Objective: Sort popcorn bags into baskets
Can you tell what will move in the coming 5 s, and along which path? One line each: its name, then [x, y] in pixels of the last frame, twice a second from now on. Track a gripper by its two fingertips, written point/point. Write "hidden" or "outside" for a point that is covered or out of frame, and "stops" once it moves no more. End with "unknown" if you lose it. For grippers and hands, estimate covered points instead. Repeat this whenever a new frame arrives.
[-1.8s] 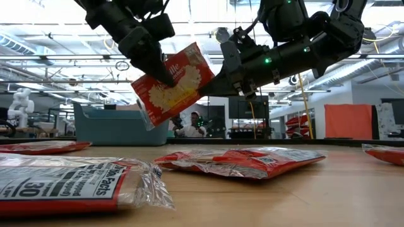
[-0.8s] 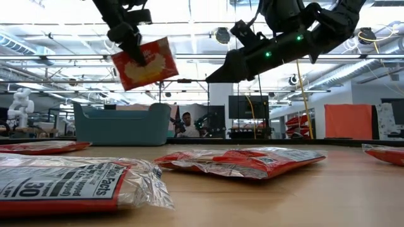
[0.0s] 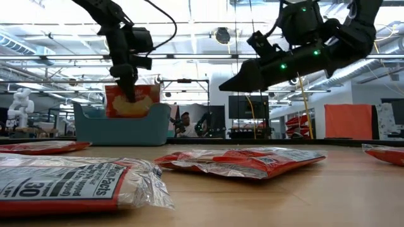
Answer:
red popcorn bag: [133, 102] [132, 114] [133, 117] [136, 119] hidden hidden hidden hidden hidden hidden hidden
teal plastic basket: [122, 126] [122, 126] [122, 126] [122, 126] [121, 126] [121, 126] [128, 125] [141, 124] [141, 124] [138, 124] [133, 125]
robot's left gripper: [133, 102]/[133, 102] [134, 117]/[133, 117] [139, 118]/[137, 119] [139, 115]/[139, 118] [137, 110]/[138, 117] [140, 100]/[141, 102] [151, 109]/[151, 110] [156, 96]/[156, 96] [139, 58]/[139, 57] [135, 82]/[135, 82] [132, 115]/[132, 115]
robot's right gripper: [219, 88]/[224, 87] [221, 87]/[226, 87] [221, 87]/[226, 87] [221, 87]/[226, 87] [221, 87]/[226, 87] [221, 88]/[226, 87] [223, 99]/[228, 100] [224, 90]/[226, 95] [190, 86]/[194, 89] [174, 118]/[175, 118] [178, 114]/[179, 114]

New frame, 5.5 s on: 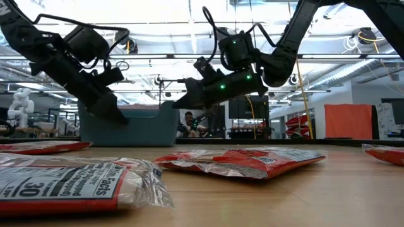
teal plastic basket: [129, 125] [121, 126] [110, 126] [110, 126] [112, 126] [115, 126] [121, 126] stops
robot's left gripper: [128, 123]/[128, 123] [124, 125]/[124, 125] [108, 131]/[109, 131] [120, 124]/[121, 124] [126, 125]/[127, 125] [103, 129]/[103, 129] [113, 127]/[113, 127] [125, 117]/[125, 117] [118, 81]/[118, 81] [89, 54]/[88, 53] [117, 38]/[116, 37]
robot's right gripper: [173, 106]/[174, 106] [171, 110]/[172, 110] [169, 110]/[169, 110] [169, 110]/[169, 110] [167, 110]/[167, 110] [168, 116]/[168, 116] [166, 115]/[167, 115] [175, 113]/[176, 113] [248, 83]/[243, 89] [291, 121]/[261, 114] [262, 170]/[245, 147]

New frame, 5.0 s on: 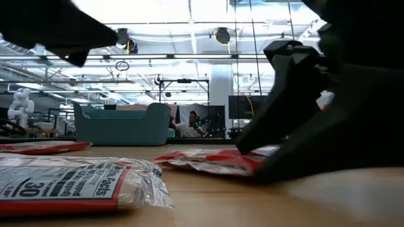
red popcorn bag: [240, 161] [250, 160] [260, 159] [268, 158] [261, 154] [242, 138] [231, 125] [223, 117] [215, 109] [205, 101] [189, 93]
robot's left gripper: [117, 38]/[116, 37] [141, 63]/[140, 63] [139, 80]/[129, 80] [139, 87]/[128, 87] [139, 86]/[129, 86] [140, 84]/[129, 85] [158, 96]/[147, 110] [184, 121]/[180, 140] [189, 127]/[189, 128] [176, 102]/[175, 102] [161, 88]/[159, 88]
robot's right gripper: [262, 170]/[245, 147] [221, 149]/[221, 148] [190, 138]/[190, 137] [205, 156]/[199, 138] [209, 168]/[207, 158] [188, 122]/[188, 122] [180, 102]/[180, 102] [171, 94]/[171, 94] [172, 68]/[173, 68] [198, 24]/[201, 32] [194, 72]/[200, 75]

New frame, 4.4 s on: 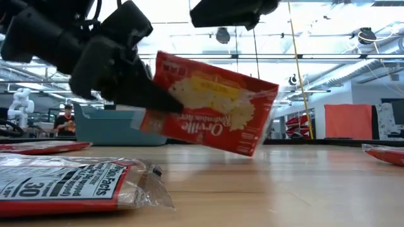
red popcorn bag: [208, 103] [192, 94] [186, 92] [186, 82] [198, 40] [208, 9] [200, 2] [171, 2] [169, 4] stops
robot's left gripper: [182, 107]/[182, 108] [162, 88]/[161, 88] [160, 86]/[159, 86] [154, 49]/[148, 37] outside outside outside outside outside outside outside
robot's right gripper: [193, 18]/[195, 24] [197, 57]/[204, 60] [194, 91]/[196, 91] [195, 90]/[196, 89] [201, 34]/[201, 36] outside outside outside outside outside outside

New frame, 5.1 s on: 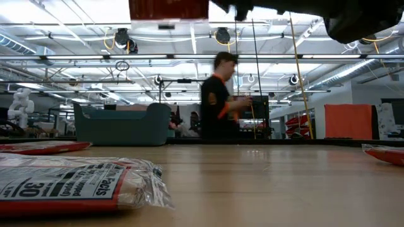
red popcorn bag: [169, 8] [153, 15] [141, 51] [130, 81] [121, 101] [115, 107] [118, 111] [122, 123] [122, 123] hidden hidden
robot's left gripper: outside [147, 9]/[147, 8] [138, 55]/[138, 54] [130, 77]/[130, 77] [121, 99]/[121, 100] [112, 105]/[112, 105] [121, 103]/[119, 105] [130, 93]/[132, 98] [132, 113]/[133, 114] [134, 119]/[136, 120] [142, 108]/[144, 109]
robot's right gripper: outside [203, 57]/[212, 63] [204, 89]/[207, 90] [204, 94]/[206, 94] [205, 99]/[206, 98] [204, 98]/[207, 98] [204, 97]/[207, 98] [204, 97]/[207, 98] [204, 97]/[207, 98] stops

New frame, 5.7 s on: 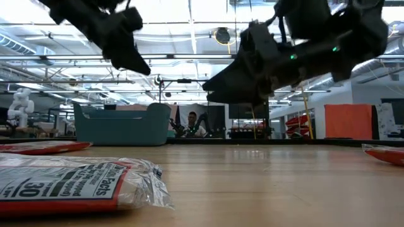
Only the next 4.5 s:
red popcorn bag: [389, 154] [389, 154] [389, 154] [389, 154] [389, 154] [390, 153] [390, 152] [390, 156] [369, 155] [353, 159]
robot's left gripper: [150, 74]/[150, 72] [142, 23]/[139, 17] [128, 33]/[123, 26] [130, 44]/[125, 38] [128, 44]/[123, 37] [126, 43]/[120, 35] [126, 43]/[120, 35] [126, 43]/[121, 35] [130, 45]/[125, 38] [130, 45]/[125, 38]
robot's right gripper: [203, 89]/[207, 99] [223, 60]/[230, 71] [313, 52]/[300, 72] outside outside outside outside outside [297, 128]/[297, 128] [303, 47]/[291, 52]

